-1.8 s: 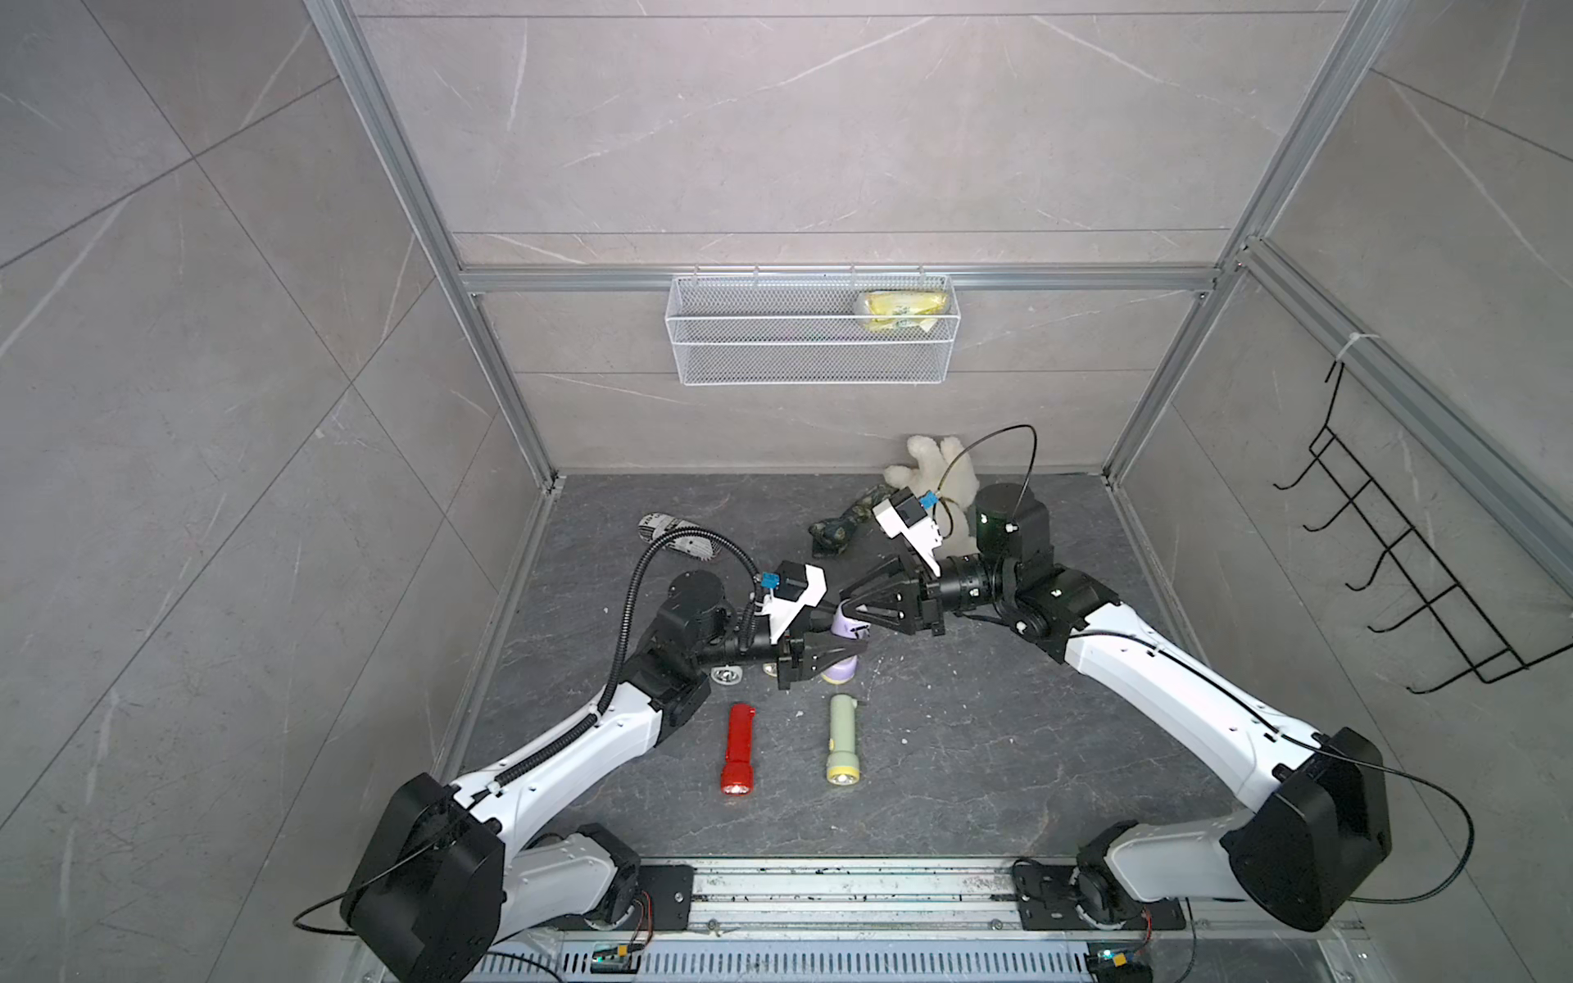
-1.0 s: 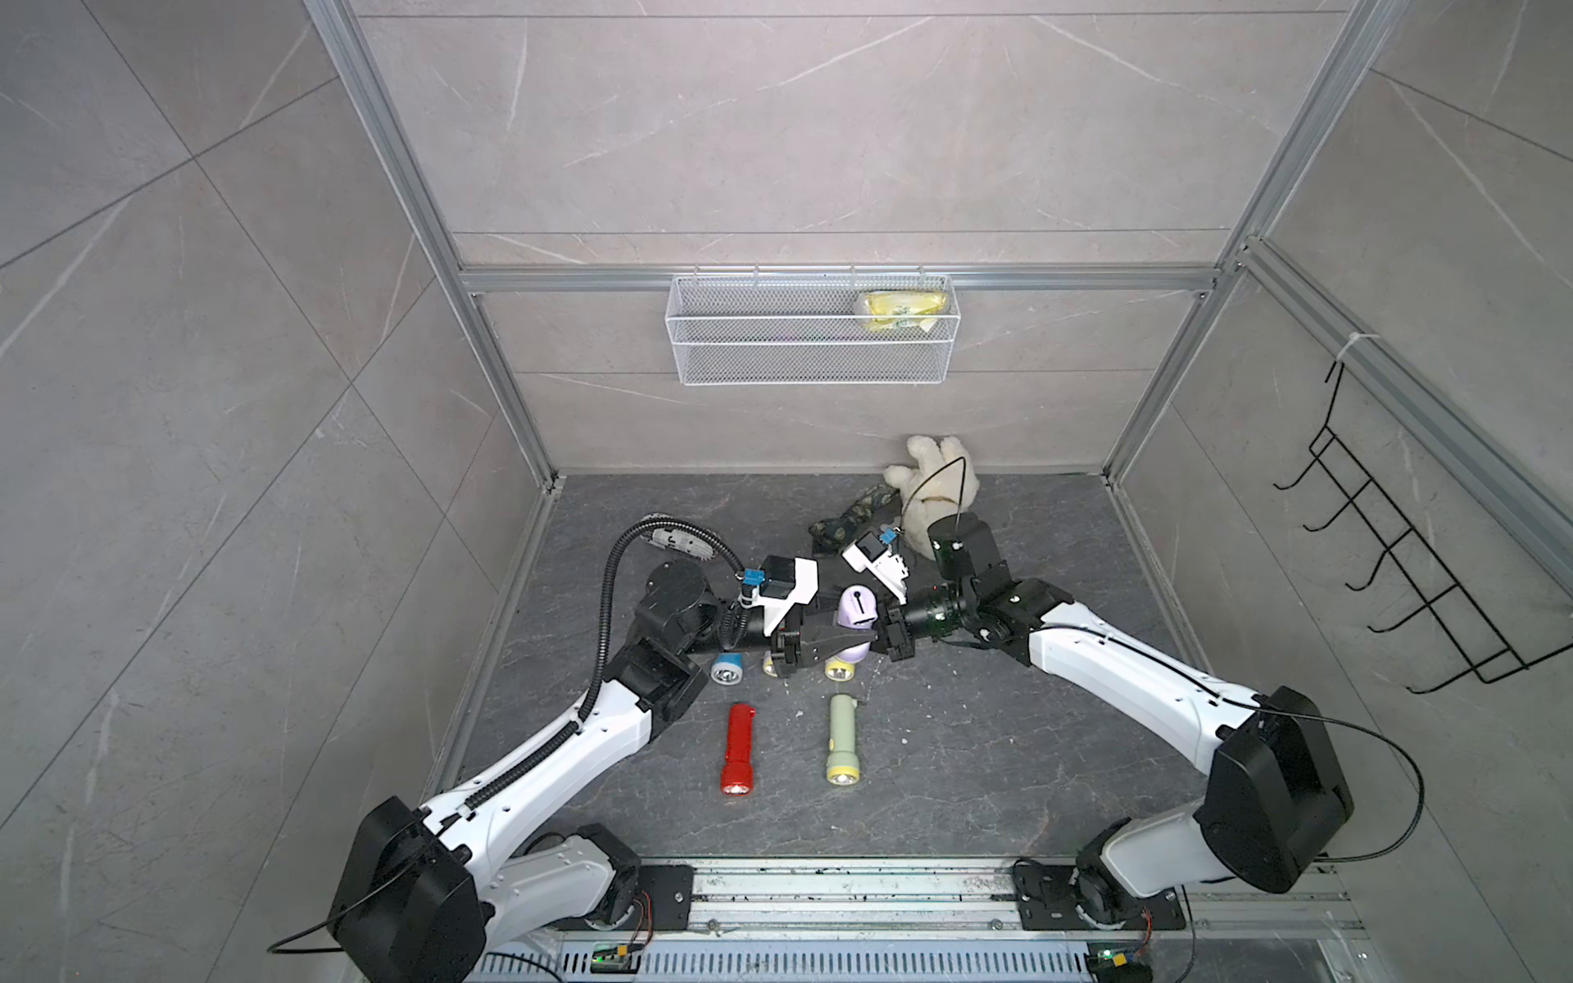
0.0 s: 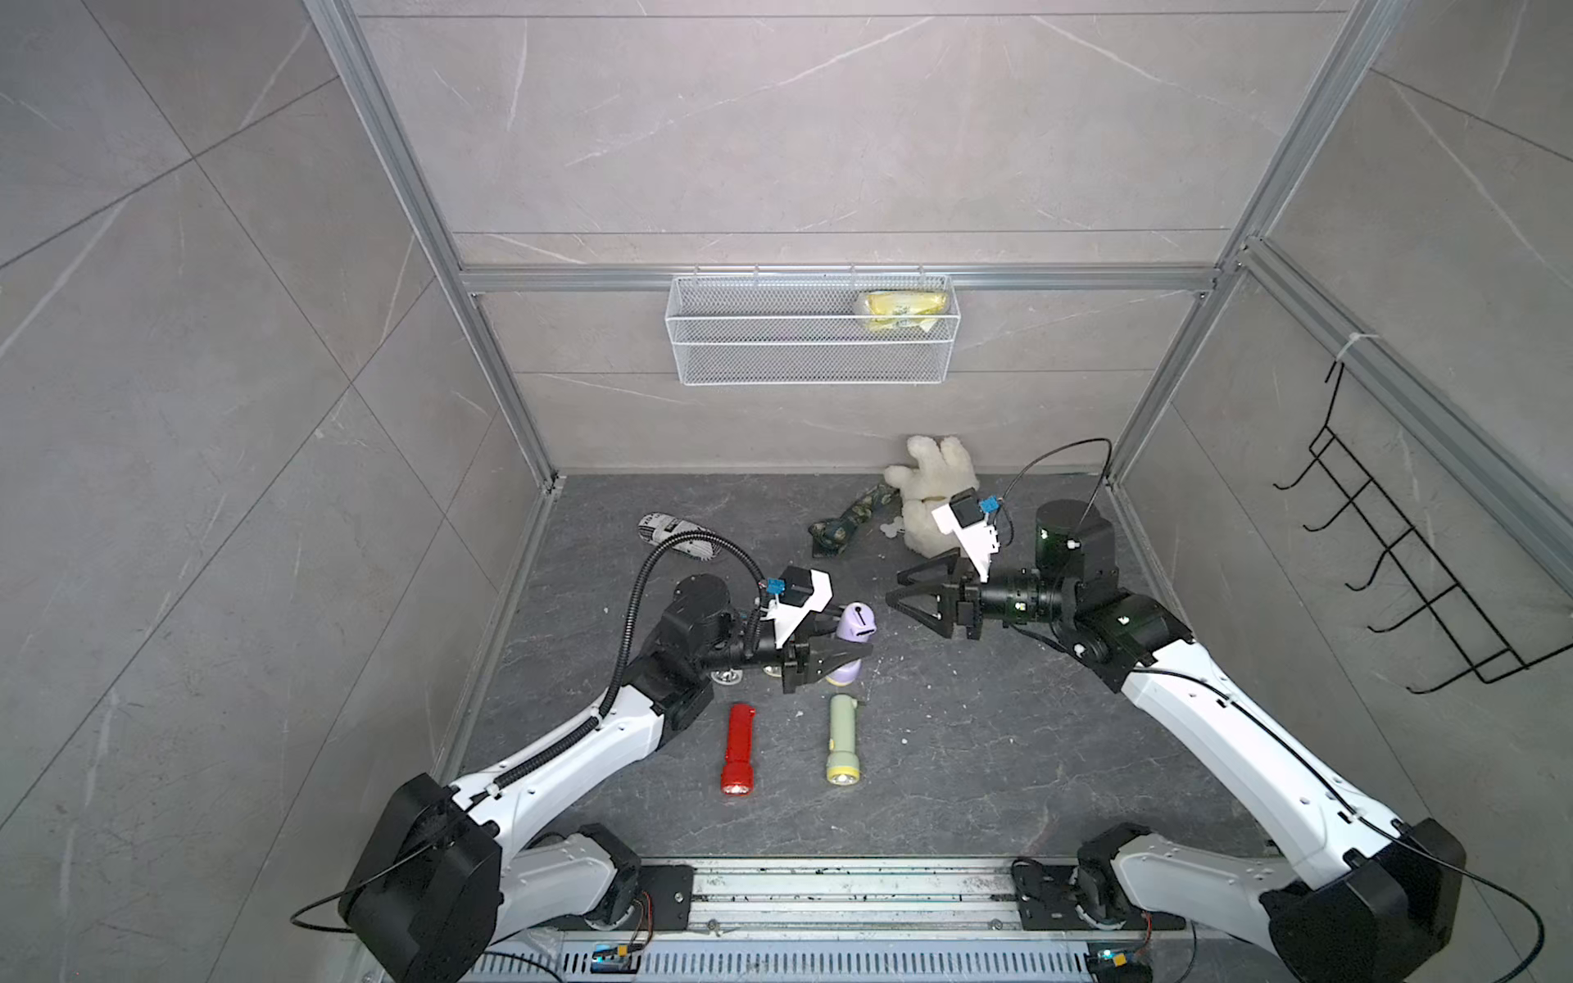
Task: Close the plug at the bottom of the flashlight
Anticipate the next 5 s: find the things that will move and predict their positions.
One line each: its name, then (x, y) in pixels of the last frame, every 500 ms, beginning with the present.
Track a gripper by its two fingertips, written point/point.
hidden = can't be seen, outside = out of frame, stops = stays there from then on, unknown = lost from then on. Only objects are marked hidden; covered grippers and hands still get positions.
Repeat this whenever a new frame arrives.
purple flashlight: (850, 644) (848, 644) (849, 646) (850, 648) (844, 657) (821, 699) (789, 745) stops
robot's left gripper: (865, 623)/(870, 648) (866, 624)/(871, 650) (866, 626)/(871, 650) (865, 630)/(870, 654) (862, 620)/(869, 644) (827, 680)/(846, 690) (782, 731)/(804, 733) (788, 735)/(810, 736) (782, 723)/(830, 726) (824, 716)/(870, 723) (827, 732)/(860, 739)
robot's right gripper: (887, 598)/(898, 577) (867, 620)/(870, 597) (857, 608)/(857, 597) (847, 598)/(847, 596) (856, 591)/(865, 584) (890, 598)/(917, 588) (895, 595)/(931, 584) stops

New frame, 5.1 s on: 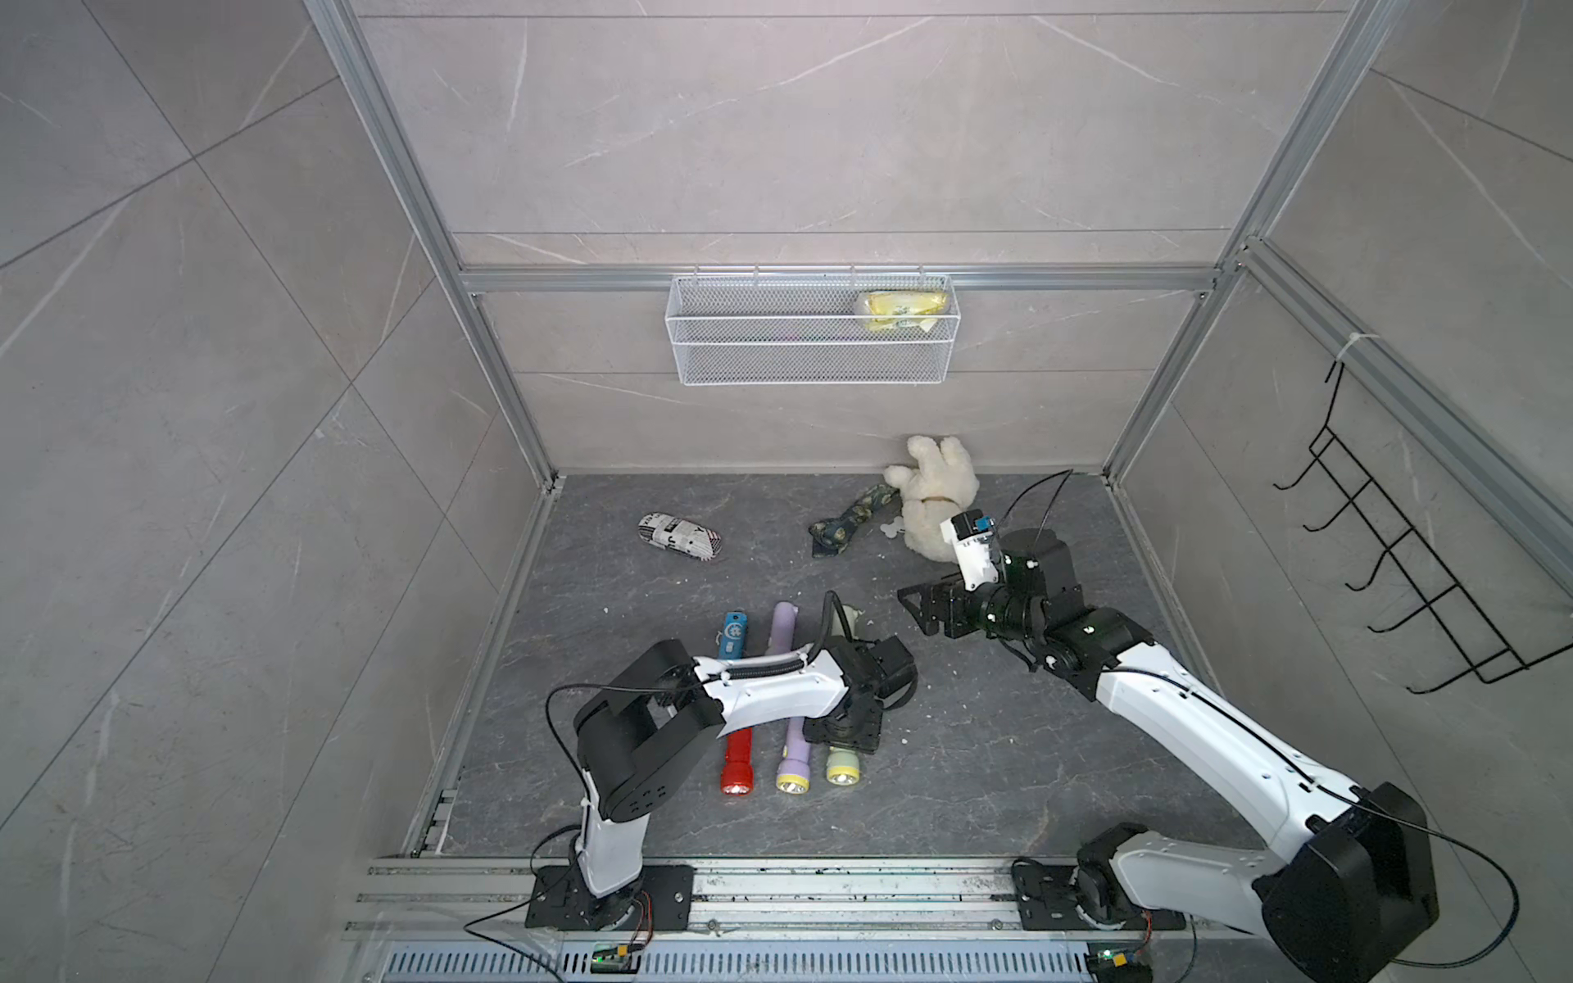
light green flashlight: (843, 740) (843, 737) (848, 686) (844, 642) (843, 628) (855, 637) stops
robot's left gripper: (826, 734)/(860, 741) (837, 732)/(859, 737) (861, 671)/(883, 681) (837, 633)/(856, 645) (848, 606)/(862, 623) (872, 622)/(878, 646) (873, 620)/(878, 646) (873, 621)/(879, 646) (870, 623)/(876, 648) (870, 636)/(874, 660) (876, 615)/(880, 642)
robot's right gripper: (900, 594)/(941, 581) (900, 594)/(942, 581) (917, 582)/(962, 572) (909, 574)/(950, 559) (875, 589)/(896, 568) (870, 596)/(873, 571) (868, 608)/(868, 585) (863, 615)/(863, 591) (854, 616)/(852, 600) (847, 608)/(846, 603) (843, 618)/(843, 617)

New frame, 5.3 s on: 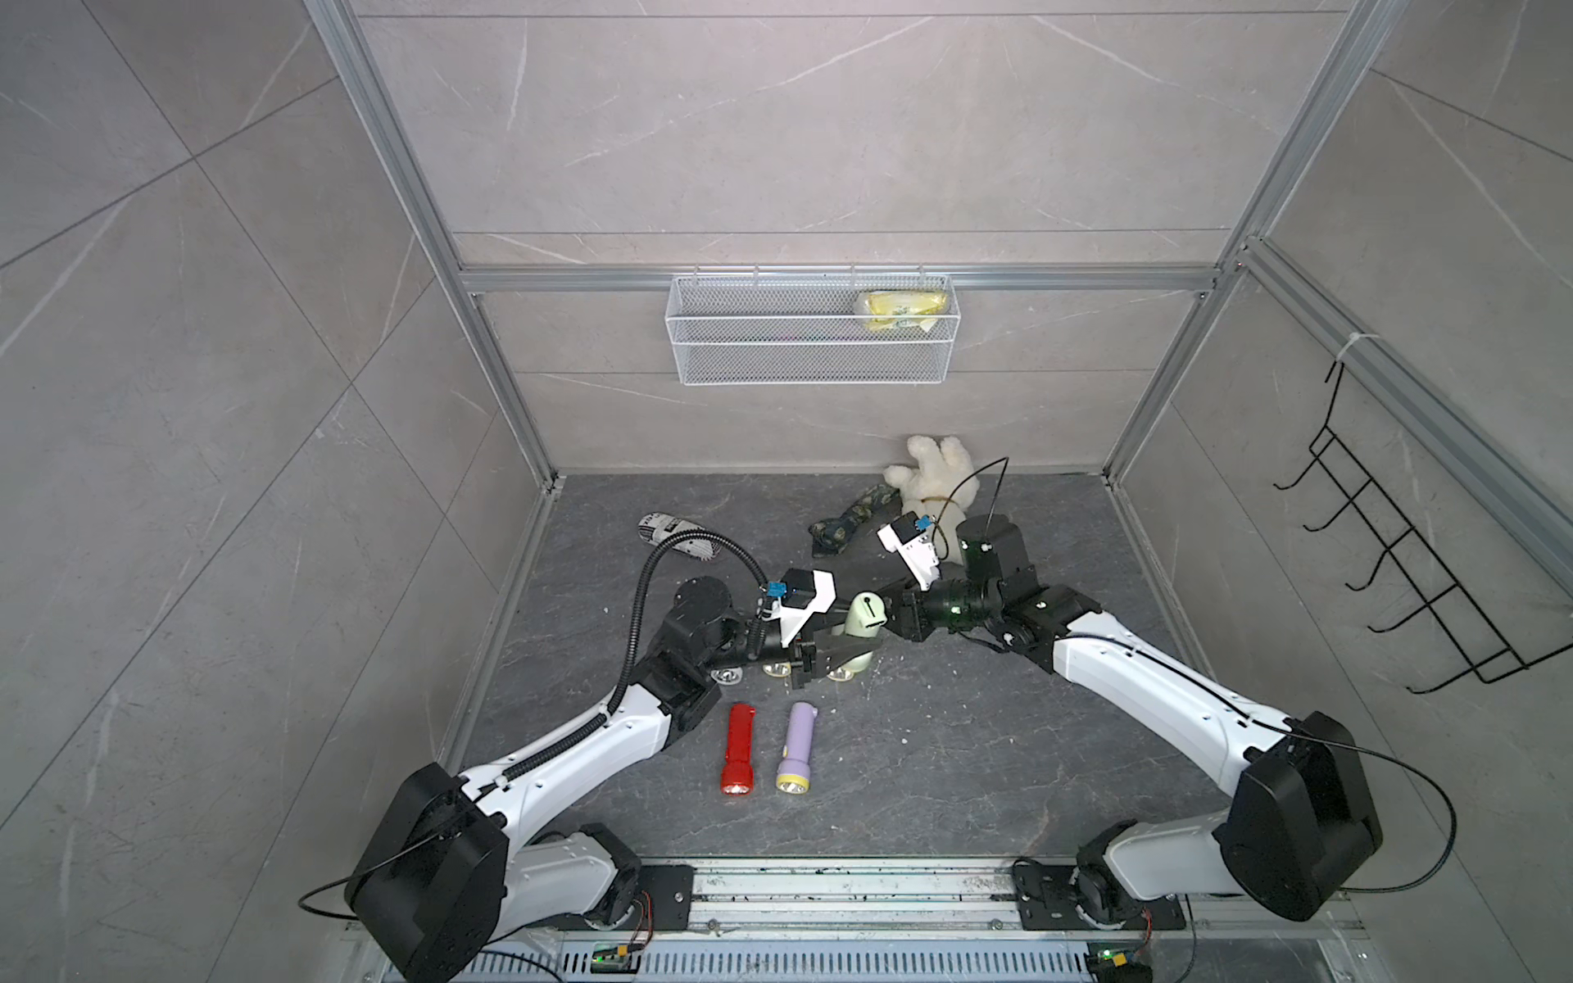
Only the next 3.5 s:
light green flashlight: (858, 636) (874, 677) (877, 702) (876, 723) (875, 740) stops
robot's left gripper: (873, 613)/(879, 640) (883, 649)/(894, 669) (852, 717)/(873, 721) (852, 739)/(874, 740) (849, 732)/(909, 734) (748, 598)/(809, 590) (588, 627)/(650, 614) (587, 645)/(645, 635)
robot's right gripper: (856, 608)/(862, 603) (906, 594)/(939, 586) (932, 589)/(981, 583) (937, 587)/(985, 581) (967, 573)/(1031, 575) (1000, 607)/(1064, 610) stops

